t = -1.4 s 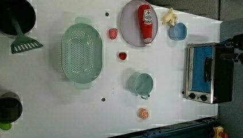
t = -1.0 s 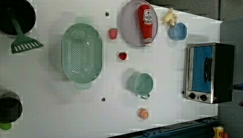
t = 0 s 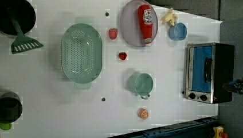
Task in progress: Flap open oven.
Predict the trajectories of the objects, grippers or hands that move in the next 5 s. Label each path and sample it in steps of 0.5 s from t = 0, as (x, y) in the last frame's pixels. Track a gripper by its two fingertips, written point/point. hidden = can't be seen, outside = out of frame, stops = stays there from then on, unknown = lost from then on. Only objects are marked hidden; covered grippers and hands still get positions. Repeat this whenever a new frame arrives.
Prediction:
blue oven door with black handle: (202, 69) (202, 69) (202, 69) (202, 69) (202, 69) (201, 69) (199, 69) (195, 69) (190, 69) (185, 69) (182, 69)
robot gripper: (224, 89)/(222, 85) (220, 80)/(220, 78) (217, 73)/(218, 71) (212, 74)/(213, 73) (209, 72)/(211, 71) (206, 70)/(207, 70) (199, 70)/(201, 69) (192, 69)/(193, 69) (183, 70)/(182, 69) (175, 70)/(171, 69) (171, 68)/(167, 66)

